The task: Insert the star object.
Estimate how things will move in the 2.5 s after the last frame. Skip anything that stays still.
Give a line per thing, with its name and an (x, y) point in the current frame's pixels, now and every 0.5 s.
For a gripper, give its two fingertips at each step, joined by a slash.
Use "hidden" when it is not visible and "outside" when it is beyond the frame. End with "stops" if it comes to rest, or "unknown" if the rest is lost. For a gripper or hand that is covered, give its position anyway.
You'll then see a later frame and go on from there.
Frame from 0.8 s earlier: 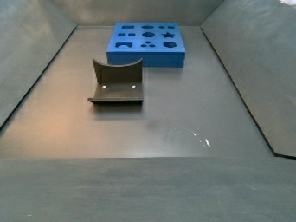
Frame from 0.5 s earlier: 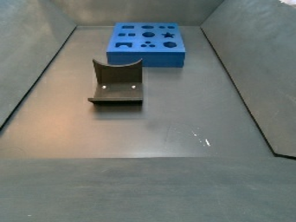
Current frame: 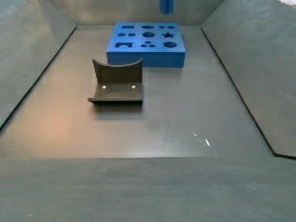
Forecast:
blue star peg: (167, 0) (167, 11) (169, 19) (169, 19) (169, 25) (170, 30)
robot gripper: outside (160, 7)/(176, 8) (161, 14)/(177, 15) (161, 14)/(177, 16) (162, 20)/(177, 21) (162, 26)/(177, 27)

